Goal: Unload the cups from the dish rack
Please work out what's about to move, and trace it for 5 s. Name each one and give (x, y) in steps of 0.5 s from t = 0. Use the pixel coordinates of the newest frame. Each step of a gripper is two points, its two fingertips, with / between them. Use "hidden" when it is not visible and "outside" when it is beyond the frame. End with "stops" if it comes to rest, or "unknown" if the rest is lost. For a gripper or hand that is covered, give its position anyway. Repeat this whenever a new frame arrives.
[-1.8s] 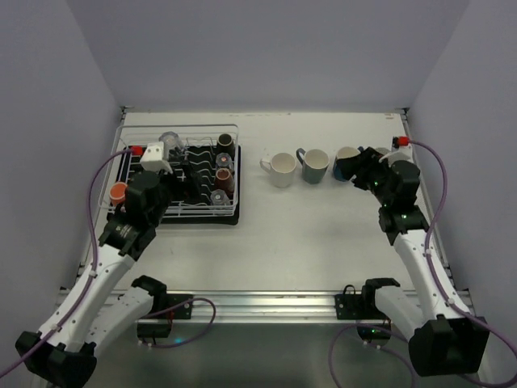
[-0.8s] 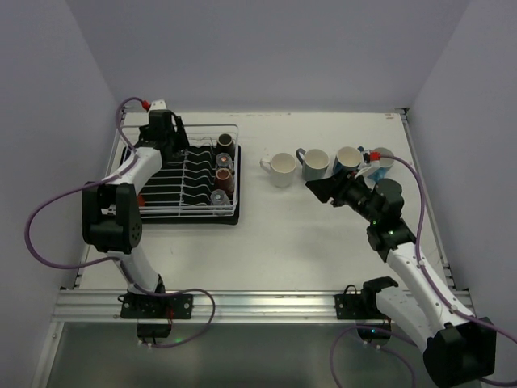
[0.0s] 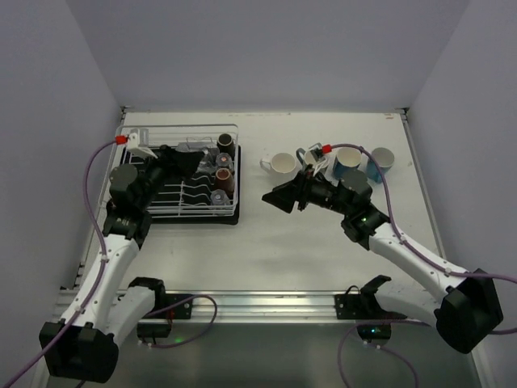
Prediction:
large clear glass: (196, 155) (219, 169) (242, 180) (269, 189) (282, 200) (283, 205) stops
orange mug: hidden hidden (125, 196) (125, 196) (125, 196) (125, 196) (125, 196) (125, 196) (128, 197) (133, 199) (142, 196)
robot's left gripper: (188, 153)/(202, 152) (231, 178)/(235, 181) (231, 178)/(236, 182) (185, 166)/(211, 172) (167, 187)/(197, 190) (159, 186)/(189, 186) (138, 193)/(169, 184) (109, 192)/(137, 176) (107, 196)/(132, 179) (113, 198)/(135, 184) (123, 192)/(142, 180)
robot's right gripper: (263, 197)/(272, 190) (246, 192)/(252, 186) (237, 194)/(237, 193) (267, 184)/(268, 183) (278, 210)/(280, 209) (275, 214)/(279, 212) (262, 206)/(283, 195) (267, 212)/(287, 202) stops

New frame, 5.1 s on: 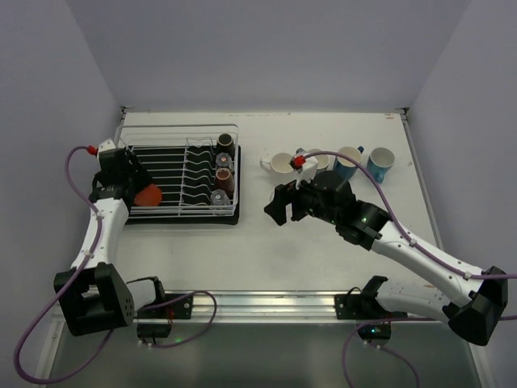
orange mug: (145, 194) (160, 176) (200, 166) (219, 171) (243, 175) (286, 178) (323, 201) (317, 199) stops
robot's left gripper: (127, 189)/(146, 178) (138, 174)/(156, 162) (184, 157)/(195, 152) (209, 163)/(214, 162) (213, 162)/(221, 163) (195, 177)/(216, 185) (186, 185)/(210, 192) (186, 187)/(211, 192) (186, 189)/(211, 192) (197, 175)/(219, 178) (217, 174)/(231, 176)
robot's right gripper: (265, 208)/(284, 197) (239, 199)/(253, 188) (222, 193)/(233, 185) (217, 182)/(224, 175) (227, 184)/(228, 183) (291, 175)/(293, 175) (311, 202)/(314, 201) (304, 202)/(307, 202) (299, 196)/(309, 195) (306, 184)/(318, 184) (304, 190)/(315, 189)

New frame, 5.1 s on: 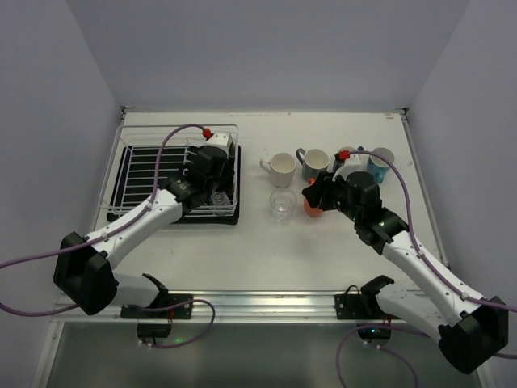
small brown cup: (225, 180) hidden hidden (225, 180) (225, 180) (225, 180) (225, 180) (223, 179) (219, 174) (224, 165) (241, 168)
robot's left gripper: (217, 175)/(231, 177) (216, 177)/(233, 180) (212, 170)/(234, 173) (215, 171)/(235, 173) (216, 163)/(237, 165) (215, 164)/(232, 165) (219, 167)/(233, 167) (214, 169)/(229, 170) (208, 161)/(223, 161) (204, 151)/(219, 150) (227, 161)/(237, 160)
robot's right gripper: (303, 190)/(314, 189) (300, 190)/(310, 189) (298, 191)/(308, 190) (296, 192)/(306, 191) (295, 192)/(305, 190) (295, 192)/(304, 190) (294, 192)/(304, 190) (293, 193)/(302, 191) (263, 194)/(276, 190) (241, 189)/(250, 186) (236, 184)/(241, 180)

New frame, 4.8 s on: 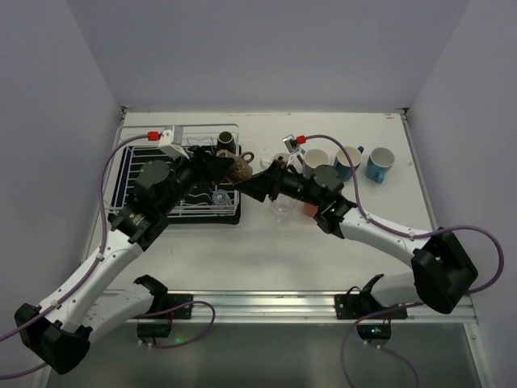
small brown cup: (237, 167) (251, 169) (263, 198) hidden hidden (280, 244) stops
robot's left gripper: (221, 159)/(232, 158) (232, 164)/(239, 163) (205, 164)/(229, 169) (171, 178)/(202, 180) (168, 182)/(199, 184) (173, 183)/(204, 186) (201, 170)/(226, 172) (215, 153)/(234, 153) (220, 153)/(234, 153) (216, 149)/(229, 149) (216, 151)/(227, 151)
robot's right gripper: (235, 186)/(241, 182) (240, 176)/(241, 175) (254, 197)/(256, 197) (272, 254)/(275, 252) (272, 256)/(275, 254) (264, 257)/(279, 246) (266, 236)/(276, 229) (282, 229)/(285, 227) (283, 228)/(286, 226) (277, 225)/(285, 220) (248, 198)/(259, 192)

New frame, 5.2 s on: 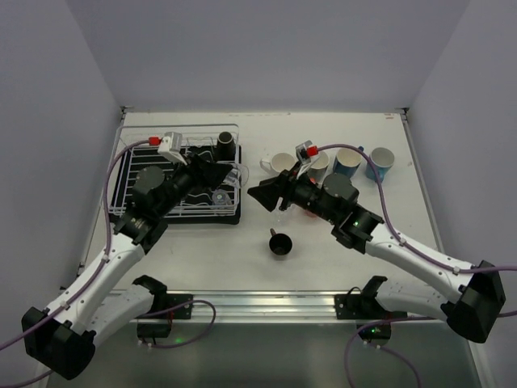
small clear glass: (234, 175) (244, 181) hidden hidden (314, 241) stops
small clear glass: (221, 200) (221, 200) (221, 200) (221, 200) (221, 200) (221, 200) hidden hidden hidden (228, 190) (243, 179)
robot's left gripper: (222, 164)/(231, 164) (234, 173)/(238, 175) (225, 170)/(238, 176) (190, 184)/(217, 189) (190, 187)/(216, 193) (203, 191)/(225, 196) (214, 192)/(231, 196) (213, 193)/(232, 196) (218, 192)/(231, 195) (213, 176)/(227, 178) (228, 170)/(238, 172)
robot's right gripper: (248, 190)/(259, 184) (241, 193)/(247, 187) (253, 199)/(253, 198) (307, 230)/(308, 230) (306, 242)/(307, 242) (299, 243)/(312, 240) (300, 230)/(312, 228) (299, 230)/(311, 227) (300, 225)/(312, 222) (278, 205)/(291, 200) (256, 197)/(265, 189)

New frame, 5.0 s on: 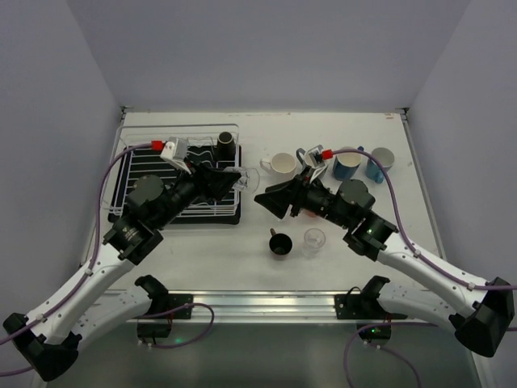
small clear glass: (244, 179) (260, 191) (280, 209) (312, 233) (317, 238) stops
robot's left gripper: (230, 170)/(240, 173) (249, 179)/(255, 182) (227, 174)/(248, 183) (194, 192)/(223, 199) (191, 194)/(220, 201) (194, 194)/(222, 200) (212, 167)/(238, 170) (214, 136)/(232, 136) (220, 136)/(237, 138) (216, 138)/(231, 139) (219, 136)/(233, 136)
robot's right gripper: (256, 197)/(265, 190) (258, 196)/(260, 194) (276, 207)/(277, 207) (308, 236)/(309, 236) (309, 238)/(310, 238) (303, 237)/(313, 234) (300, 219)/(311, 216) (304, 219)/(312, 217) (304, 218)/(311, 216) (295, 215)/(304, 212) (263, 193)/(276, 184)

